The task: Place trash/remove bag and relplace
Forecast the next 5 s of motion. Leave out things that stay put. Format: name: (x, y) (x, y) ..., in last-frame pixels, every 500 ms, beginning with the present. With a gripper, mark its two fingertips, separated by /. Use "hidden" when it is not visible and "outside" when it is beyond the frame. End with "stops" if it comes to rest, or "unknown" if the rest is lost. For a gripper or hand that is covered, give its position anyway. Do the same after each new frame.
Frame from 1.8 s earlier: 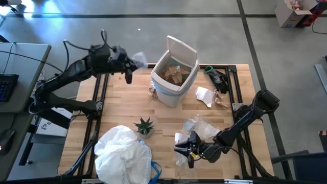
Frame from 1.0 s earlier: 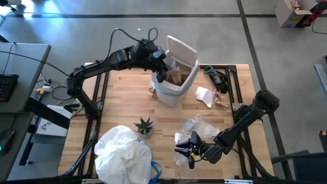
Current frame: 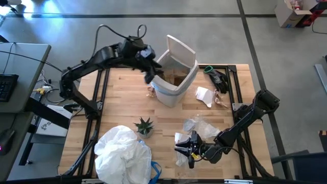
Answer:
crumpled brown paper: (152, 91) (152, 91) (152, 91) (152, 91) (152, 91) (150, 91) (147, 87) (140, 78) (148, 67) (170, 66) (172, 71)
robot's left gripper: (161, 68)/(162, 72) (137, 82)/(138, 86) (146, 90)/(147, 93) (149, 86)/(151, 91) (150, 85)/(152, 90) (150, 86)/(150, 87) (146, 87)/(146, 87) (136, 79)/(136, 79) (142, 67)/(142, 67) (166, 67)/(166, 67) (166, 63)/(168, 68)

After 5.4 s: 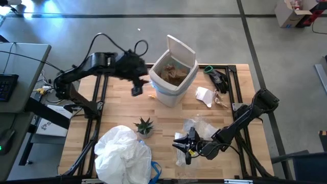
white trash bin with open lid: (174, 75) (174, 75) (175, 73) (178, 71) stops
small orange scrap: (152, 96) (152, 96) (152, 96) (152, 97) (153, 97) hidden hidden (153, 96) (163, 85) (175, 72) (181, 67)
robot's left gripper: (146, 75)/(147, 81) (142, 89)/(143, 94) (150, 93)/(150, 98) (151, 95)/(151, 100) (153, 94)/(153, 98) (153, 96)/(153, 99) (149, 102)/(149, 102) (152, 99)/(152, 99) (169, 75)/(169, 75) (178, 62)/(178, 65) (171, 58)/(173, 64)
robot's right gripper: (173, 144)/(173, 141) (173, 144)/(173, 141) (172, 144)/(173, 141) (172, 143)/(173, 140) (172, 141)/(173, 139) (172, 141)/(173, 138) (172, 141)/(173, 138) (172, 142)/(173, 139) (172, 142)/(172, 139) (170, 147)/(171, 144) (169, 150)/(169, 147)

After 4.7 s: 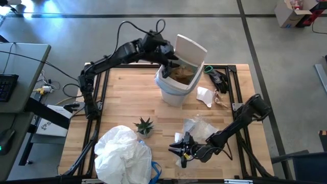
clear plastic wrapper: (190, 150) (190, 150) (190, 150) (190, 150) (190, 150) (190, 150) (190, 150) (190, 150) (188, 148) (185, 147) (184, 145)
robot's left gripper: (178, 59)/(179, 65) (166, 60)/(168, 65) (165, 52)/(167, 58) (146, 73)/(146, 79) (143, 108)/(141, 115) (154, 123)/(152, 129) (156, 128)/(154, 135) (156, 131)/(154, 137) stops
robot's right gripper: (169, 149)/(169, 146) (168, 150)/(169, 147) (167, 152)/(167, 148) (168, 157)/(169, 154) (184, 159)/(185, 156) (189, 163)/(191, 160) (190, 160)/(194, 154) (190, 157)/(192, 155) (188, 155)/(188, 155) (186, 154)/(186, 154) (183, 149)/(183, 149)

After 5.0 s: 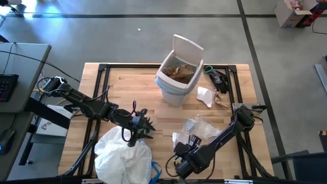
clear plastic wrapper: (184, 145) (179, 136) (179, 93) (178, 62) hidden hidden hidden (177, 75) stops
robot's right gripper: (183, 149)/(183, 149) (177, 135)/(177, 135) (176, 93)/(176, 93) (177, 54)/(177, 54) (176, 65)/(176, 65) (174, 72)/(174, 72) (172, 76)/(175, 74) (175, 71)/(179, 67) (182, 104)/(185, 99) (180, 144)/(183, 139) (182, 149)/(185, 145)

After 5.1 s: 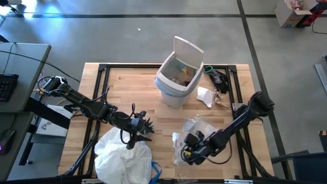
clear plastic wrapper: (187, 153) (187, 153) (184, 148) (182, 139) (179, 128) (178, 100) (180, 72) (181, 66) hidden (176, 69) (176, 69)
robot's right gripper: (183, 150)/(185, 146) (188, 150)/(190, 146) (187, 146)/(189, 143) (186, 137)/(186, 137) (180, 126)/(180, 126) (177, 94)/(177, 94) (185, 63)/(185, 63) (185, 66)/(185, 66) (182, 70)/(186, 66) (178, 86)/(182, 82) (182, 137)/(185, 132)

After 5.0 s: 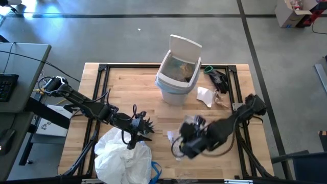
robot's left gripper: (154, 133)/(152, 140) (158, 135)/(156, 142) (159, 136)/(157, 143) (159, 136)/(157, 143) (159, 136)/(157, 143) (159, 136)/(157, 143) (158, 136)/(157, 142) (151, 121)/(151, 128) (143, 111)/(144, 118) (143, 115)/(143, 121) (148, 122)/(147, 129)
robot's right gripper: (182, 137)/(185, 132) (181, 152)/(183, 148) (182, 149)/(185, 146) (182, 145)/(182, 145) (177, 140)/(177, 140) (175, 126)/(175, 126) (172, 101)/(172, 101) (178, 75)/(178, 75) (181, 64)/(181, 64) (180, 65)/(182, 64) (173, 66)/(177, 63)

